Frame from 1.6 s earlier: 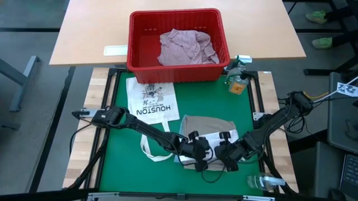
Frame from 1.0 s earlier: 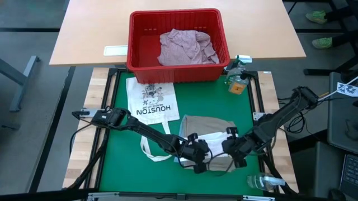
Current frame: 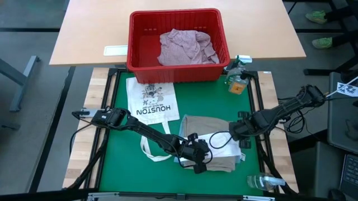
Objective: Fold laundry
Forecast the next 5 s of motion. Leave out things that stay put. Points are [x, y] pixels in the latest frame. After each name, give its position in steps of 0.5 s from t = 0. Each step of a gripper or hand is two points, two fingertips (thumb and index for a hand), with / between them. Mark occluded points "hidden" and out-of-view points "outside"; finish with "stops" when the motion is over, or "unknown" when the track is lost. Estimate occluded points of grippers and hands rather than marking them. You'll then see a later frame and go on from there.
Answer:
small white cloth: [210, 146] [210, 146] [210, 146] [210, 146] [210, 146] [210, 146] [210, 146] [210, 146] [209, 146] [206, 147] [203, 147]
robot's left gripper: [207, 152]/[208, 154] [207, 152]/[208, 154] [207, 152]/[208, 154] [207, 152]/[208, 154] [207, 153]/[207, 155] [207, 153]/[207, 155] [207, 153]/[207, 155] [207, 153]/[207, 155] [207, 152]/[207, 154] [204, 150]/[204, 152] [199, 147]/[199, 149]
robot's right gripper: [238, 135]/[238, 130] [237, 138]/[236, 134] [236, 135]/[236, 135] [234, 136]/[234, 136] [234, 137]/[234, 136] [238, 135]/[238, 129] [236, 137]/[236, 131] [236, 135]/[236, 134] [237, 142]/[237, 142] [223, 148]/[223, 148] [207, 148]/[207, 148]

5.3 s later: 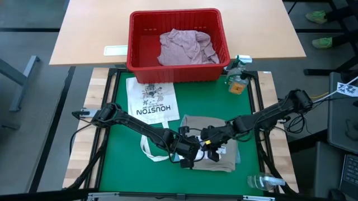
robot's right gripper: [202, 150]/[202, 150] [200, 147]/[200, 147] [199, 143]/[200, 138] [208, 141]/[208, 135] [211, 145]/[210, 139] [209, 144]/[208, 138] [208, 142]/[207, 135] [208, 141]/[206, 134] [208, 142]/[205, 136] [208, 142]/[206, 136] [210, 140]/[209, 138]

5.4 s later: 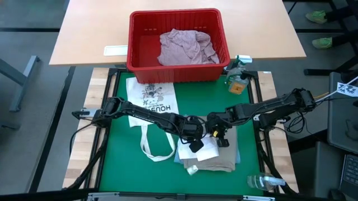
robot's left gripper: [195, 137]/[195, 137] [195, 133]/[195, 133] [194, 129]/[196, 132] [194, 127]/[196, 130] [195, 128]/[196, 130] [198, 134]/[198, 135] [204, 151]/[204, 152] [203, 153]/[203, 154] [196, 148]/[196, 148] [179, 141]/[179, 142] [176, 137]/[179, 141]
robot's right gripper: [210, 137]/[210, 137] [210, 134]/[210, 134] [211, 131]/[210, 126] [215, 131]/[215, 125] [221, 131]/[220, 124] [218, 133]/[217, 126] [213, 147]/[211, 139] stops

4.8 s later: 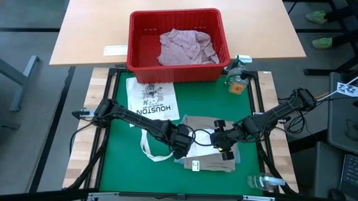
small white cloth: [199, 143] [199, 143] [199, 143] [199, 143] [200, 143] [205, 142] [209, 141] stops
robot's left gripper: [177, 138]/[179, 142] [177, 138]/[180, 142] [177, 139]/[181, 142] [179, 139]/[180, 141] [180, 140]/[180, 140] [200, 146]/[200, 146] [217, 139]/[217, 139] [217, 134]/[217, 134] [216, 133]/[216, 134] [217, 132]/[218, 135] [215, 141]/[215, 144]
robot's right gripper: [214, 148]/[212, 140] [214, 148]/[212, 140] [214, 148]/[212, 140] [214, 148]/[212, 140] [214, 148]/[213, 140] [218, 145]/[216, 138] [222, 144]/[220, 136] [223, 143]/[221, 136] [222, 144]/[220, 136] [221, 144]/[219, 137] [216, 143]/[215, 136]

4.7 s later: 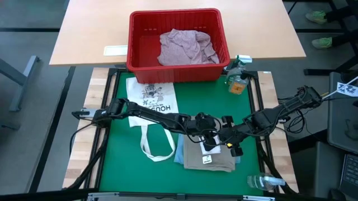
robot's left gripper: [217, 131]/[218, 134] [212, 146]/[212, 149] [207, 151]/[208, 153] [208, 152]/[208, 153] [210, 141]/[210, 141] [210, 132]/[210, 133] [210, 132]/[210, 133] [206, 121]/[206, 122] [178, 98]/[178, 98] [176, 104]/[176, 104] [180, 107]/[180, 108]
robot's right gripper: [221, 144]/[219, 137] [214, 148]/[213, 141] [217, 148]/[216, 141] [217, 149]/[216, 142] [213, 138]/[213, 130] [211, 131]/[212, 124] [213, 132]/[213, 125] [207, 129]/[208, 121] [196, 86]/[199, 78] [196, 39]/[201, 35] [191, 42]/[196, 40]

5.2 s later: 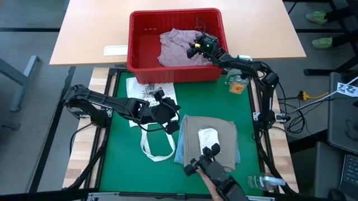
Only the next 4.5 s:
human hand: [197, 170]/[206, 162] [196, 165]/[205, 158] [195, 160]/[203, 154] [195, 155]/[201, 150] [197, 154]/[202, 149] [199, 151]/[206, 146] [197, 150]/[207, 144] [194, 151]/[205, 144] [196, 150]/[204, 145] [198, 149]/[203, 144]
robot's left gripper: [181, 107]/[181, 107] [181, 107]/[181, 107] [181, 103]/[181, 104] [181, 103]/[181, 103] [181, 103]/[181, 103] [180, 100]/[180, 101] stops
robot's right gripper: [190, 43]/[195, 40] [184, 36]/[189, 33] [190, 43]/[195, 41] [189, 46]/[193, 45] [191, 46]/[192, 46] [191, 36]/[191, 36] [195, 32]/[196, 31] [191, 40]/[195, 40] [190, 42]/[194, 42] [192, 42]/[192, 42]

